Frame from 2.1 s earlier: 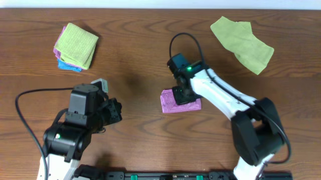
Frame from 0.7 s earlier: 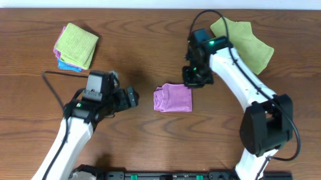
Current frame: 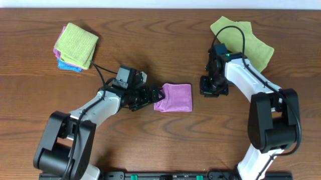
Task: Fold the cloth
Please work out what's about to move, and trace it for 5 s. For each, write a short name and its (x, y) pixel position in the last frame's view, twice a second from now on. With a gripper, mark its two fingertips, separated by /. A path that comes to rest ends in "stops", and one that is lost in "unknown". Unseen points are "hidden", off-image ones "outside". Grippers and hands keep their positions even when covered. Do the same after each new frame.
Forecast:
purple cloth: (174, 98) (173, 98) (170, 99) (147, 79) (99, 34) (67, 34) (69, 36) (69, 37) (69, 39) (68, 42) (68, 42)
robot's left gripper: (148, 103)/(164, 97) (150, 104)/(166, 97) (155, 105)/(165, 99) (159, 95)/(159, 95) (98, 39)/(98, 38) (60, 38)/(60, 37) (64, 40)/(64, 40) (66, 45)/(65, 44) (67, 55)/(61, 41) (49, 63)/(38, 46) (28, 75)/(16, 58)
robot's right gripper: (206, 95)/(206, 95) (195, 94)/(195, 94) (183, 97)/(183, 97) (190, 99)/(190, 99) (202, 89)/(202, 89) (202, 89)/(202, 89) (203, 91)/(203, 91) (200, 92)/(200, 92) (199, 94)/(199, 94) (196, 94)/(196, 94) (196, 96)/(196, 96)

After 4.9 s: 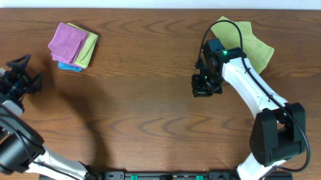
robot's left gripper: (38, 73)/(26, 56) (45, 69)/(42, 53) (81, 100)/(102, 91) (81, 134)/(107, 131) (82, 139)/(107, 133) (73, 123)/(102, 123) (88, 116)/(114, 120) (92, 118)/(116, 123) stops
robot's right gripper: (195, 96)/(195, 96) (197, 97)/(197, 97) (209, 95)/(209, 95) (205, 125)/(224, 117) (202, 127)/(227, 117) (202, 127)/(227, 117) (202, 127)/(227, 117) (202, 127)/(227, 117) (202, 127)/(227, 117) (204, 124)/(229, 114) (225, 115)/(252, 115)

